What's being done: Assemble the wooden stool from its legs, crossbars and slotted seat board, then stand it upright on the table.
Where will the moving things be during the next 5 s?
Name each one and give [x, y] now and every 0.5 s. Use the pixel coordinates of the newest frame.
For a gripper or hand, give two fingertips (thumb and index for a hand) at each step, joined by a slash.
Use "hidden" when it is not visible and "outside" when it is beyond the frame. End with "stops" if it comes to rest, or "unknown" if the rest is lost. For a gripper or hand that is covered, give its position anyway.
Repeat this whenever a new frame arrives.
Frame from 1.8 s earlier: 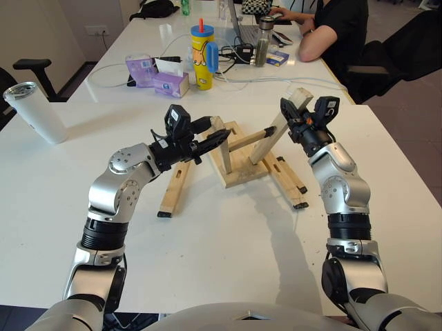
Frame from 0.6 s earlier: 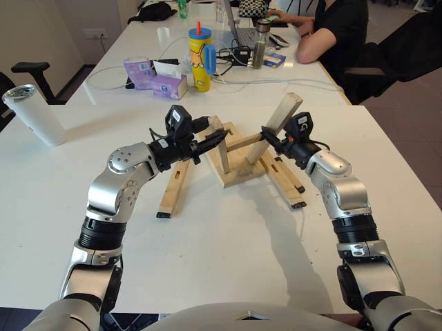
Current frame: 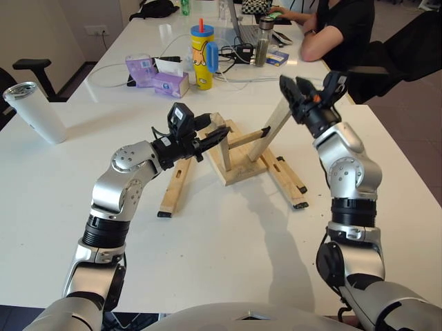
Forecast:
wooden stool seat with two legs and crossbar: [242, 144] [237, 146] [231, 147] [226, 148] [221, 149] [221, 150] [218, 150] [222, 150] [218, 150] [214, 148] [216, 147]
left gripper: [230, 128]/[213, 116] [221, 119]/[203, 109] [211, 111]/[194, 101] [203, 90]/[186, 87] [195, 67]/[179, 70] [199, 69]/[183, 71] [200, 71]/[184, 72] [202, 67]/[185, 70] [199, 68]/[182, 71] [156, 32]/[143, 35] [148, 103]/[136, 96]
right gripper: [281, 76]/[297, 77] [278, 77]/[293, 79] [274, 78]/[289, 81] [268, 79]/[283, 82] [261, 81]/[277, 83] [255, 69]/[271, 72] [225, 70]/[242, 70] [296, 0]/[311, 0] [234, 78]/[251, 72] [259, 55]/[272, 56] [256, 87]/[270, 86]
hand on the right: [306, 20]/[303, 24] [305, 21]/[302, 25] [305, 21]/[301, 26] [305, 22]/[301, 27] [305, 22]/[301, 27] [305, 17]/[300, 22] [304, 12]/[298, 17] outside [309, 7]/[303, 8] [309, 10]/[302, 12] outside

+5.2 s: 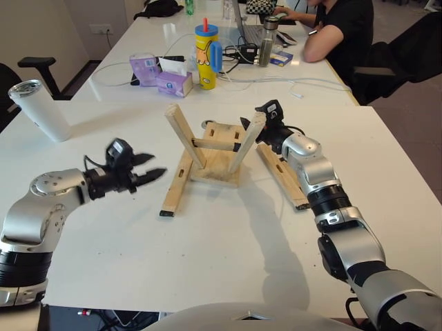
wooden stool seat with two legs and crossbar: [217, 147] [209, 144] [211, 180] [221, 200] [225, 197] [223, 194] [218, 176] [220, 157] [221, 150] stops
slotted wooden leg: [178, 181] [174, 180] [165, 181] [161, 181] stops
slotted wooden leg: [282, 177] [285, 183] [293, 192] [297, 197] stops
short wooden crossbar: [294, 175] hidden [307, 177] stops
left gripper: [167, 170]/[155, 156] [187, 148]/[175, 134] [192, 137]/[180, 124] [172, 123]/[157, 113] [164, 125]/[148, 118] [173, 147]/[159, 141] [175, 153]/[160, 149] [174, 147]/[159, 143] [173, 141]/[158, 137] [173, 140]/[158, 137] [174, 148]/[158, 144]
right gripper: [240, 117]/[256, 113] [225, 131]/[231, 114] [199, 137]/[205, 116] [198, 117]/[209, 100] [214, 180]/[218, 160] [230, 243]/[227, 223] [219, 212]/[221, 195] [225, 199]/[229, 182] [220, 186]/[227, 170] [236, 179]/[245, 165] [285, 179]/[298, 170]

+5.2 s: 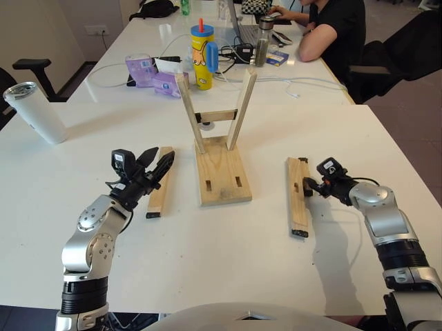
short wooden crossbar: [306, 177] [307, 175] [309, 174] [292, 145] [251, 128] [231, 137] [216, 136] [190, 137] [170, 145] [152, 155] [152, 156]
left gripper: [174, 151]/[158, 147] [175, 150]/[159, 146] [176, 150]/[160, 146] [185, 140]/[171, 138] [211, 123]/[198, 123] [226, 115]/[215, 113] [209, 116]/[200, 111] [181, 119]/[172, 114] [161, 129]/[153, 124] [144, 140]/[136, 136] [147, 141]/[140, 136]
right gripper: [304, 179]/[318, 172] [305, 178]/[318, 173] [305, 178]/[318, 174] [289, 151]/[301, 146] [248, 136]/[259, 127] [227, 145]/[235, 134] [236, 127]/[247, 116] [252, 98]/[267, 89] [259, 111]/[275, 104] [264, 136]/[279, 130] [264, 141]/[279, 134]

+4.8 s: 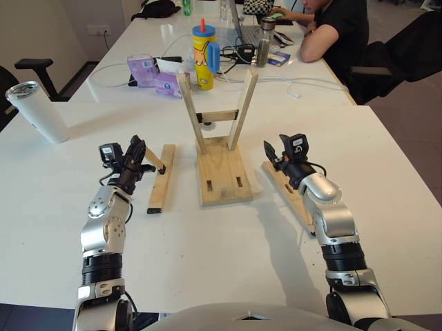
slotted wooden leg: [162, 179] [161, 178] [161, 177] [163, 171] [164, 170] [166, 170] [169, 170] [172, 170] [161, 186] [158, 192] [158, 192]
short wooden crossbar: [151, 156] [155, 157] [156, 155] [159, 148] [160, 146] [162, 146] [165, 147] [167, 147] [159, 164] [155, 170] [155, 170]
left gripper: [144, 141]/[136, 136] [152, 142]/[146, 137] [161, 160]/[151, 157] [148, 105]/[136, 104] [165, 116]/[154, 116] [171, 129]/[160, 128] [172, 137]/[160, 135] [173, 145]/[161, 141] [165, 162]/[153, 159] [162, 151]/[150, 149] [162, 95]/[151, 92]

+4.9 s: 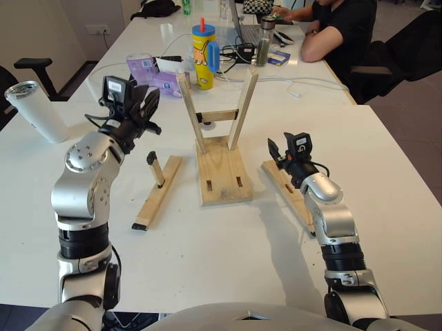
slotted wooden leg: [158, 192] [158, 192] [158, 192] [158, 192] [158, 192] [156, 191] [157, 152] [174, 120] [209, 114] [221, 121] [222, 125]
short wooden crossbar: [155, 170] [155, 170] [155, 170] [155, 170] [155, 170] [151, 168] [139, 135] [146, 107] [180, 101] [194, 110] [195, 113]
left gripper: [159, 89]/[148, 85] [173, 121]/[164, 119] [115, 42]/[104, 41] [137, 155]/[123, 151] [159, 198]/[140, 189] [160, 197]/[143, 190] [161, 166]/[144, 160] [177, 141]/[157, 134] [206, 138]/[187, 128] [215, 145]/[196, 134] [215, 148]/[198, 136]
right gripper: [269, 138]/[285, 132] [267, 137]/[284, 131] [268, 137]/[284, 132] [278, 134]/[295, 129] [274, 141]/[291, 137] [271, 143]/[288, 140] [264, 113]/[280, 112] [247, 91]/[261, 92] [223, 90]/[235, 92] [225, 90]/[236, 94] [227, 94]/[238, 98]
hand on the left: [278, 16]/[272, 10] [276, 20]/[270, 14] [275, 18]/[268, 12] [276, 18]/[270, 13] [276, 19]/[269, 13] [279, 20]/[274, 19] [280, 24]/[274, 25] [280, 27]/[275, 29] stops

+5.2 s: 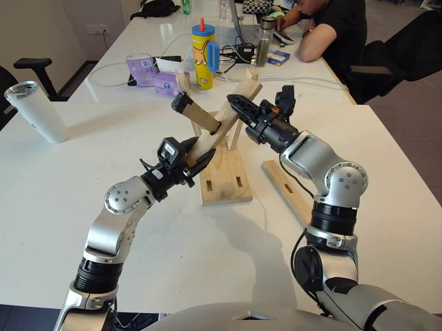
wooden stool seat with two legs and crossbar: [221, 147] [221, 147] [221, 147] [222, 147] [221, 147] [225, 147] [228, 148] [231, 149] [233, 150] [233, 150] [236, 147]
slotted wooden leg: [222, 126] [223, 128] [235, 130] [264, 136] [270, 142] [274, 145] [288, 145] [304, 145] [314, 146] [305, 155] [306, 144]
short wooden crossbar: [196, 114] [196, 115] [206, 123] [233, 138] [240, 141] [245, 142] [267, 137] [293, 129] [311, 126] [294, 139] [285, 140]
left gripper: [215, 149]/[198, 137] [218, 151]/[200, 137] [211, 155]/[194, 140] [191, 163]/[173, 152] [186, 165]/[169, 154] stops
right gripper: [227, 96]/[238, 99] [228, 95]/[239, 99] [239, 98]/[251, 102] [265, 105]/[281, 108] [276, 113]/[291, 117] [282, 117]/[297, 121] [300, 119]/[314, 123] [322, 121]/[335, 126] [336, 124]/[348, 129] [323, 131]/[335, 136] [318, 119]/[331, 124]

